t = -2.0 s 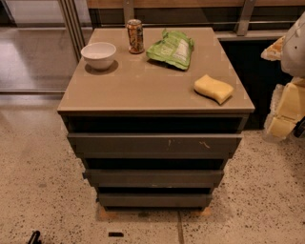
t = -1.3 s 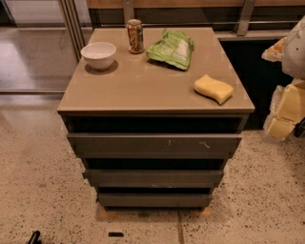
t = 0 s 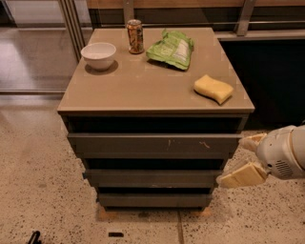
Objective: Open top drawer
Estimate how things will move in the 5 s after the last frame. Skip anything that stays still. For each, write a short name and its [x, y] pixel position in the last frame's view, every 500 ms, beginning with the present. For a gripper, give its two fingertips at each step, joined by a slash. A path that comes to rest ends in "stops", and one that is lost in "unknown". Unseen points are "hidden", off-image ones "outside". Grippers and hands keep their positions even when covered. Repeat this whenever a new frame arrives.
robot gripper with yellow fingers: [218, 181]/[240, 142] [224, 165]/[230, 153] [225, 158]/[226, 155] [217, 151]/[219, 149] [201, 137]/[203, 134] [198, 135]/[200, 132] [193, 137]/[196, 134] [192, 129]/[194, 126] [190, 125]/[193, 122] [190, 126]/[193, 123] [191, 128]/[193, 126]

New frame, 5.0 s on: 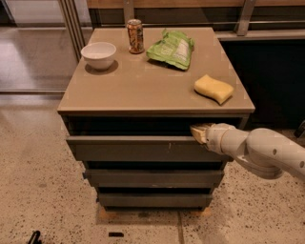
gray top drawer: [154, 142] [154, 146] [154, 147] [154, 147] [154, 147] [154, 147] [154, 147] [154, 149] [154, 155] [154, 160] [155, 163]
robot gripper with yellow fingers: [191, 128]/[193, 126] [190, 131]/[192, 128] [192, 132]/[193, 129] [217, 131]/[218, 127] [216, 132]/[217, 128] [208, 130]/[208, 127] [205, 132]/[206, 128] [206, 140]/[207, 137] [210, 146]/[211, 143] [215, 154]/[216, 150] [222, 163]/[223, 160]

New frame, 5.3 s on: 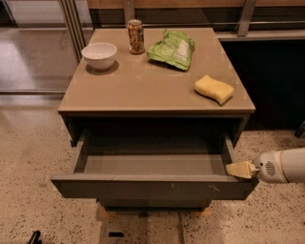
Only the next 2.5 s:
robot gripper with yellow fingers: [227, 170]/[228, 166] [231, 160]/[232, 156] [242, 121]/[244, 117] [238, 123]/[241, 119] [234, 128]/[243, 118] [230, 132]/[247, 116]

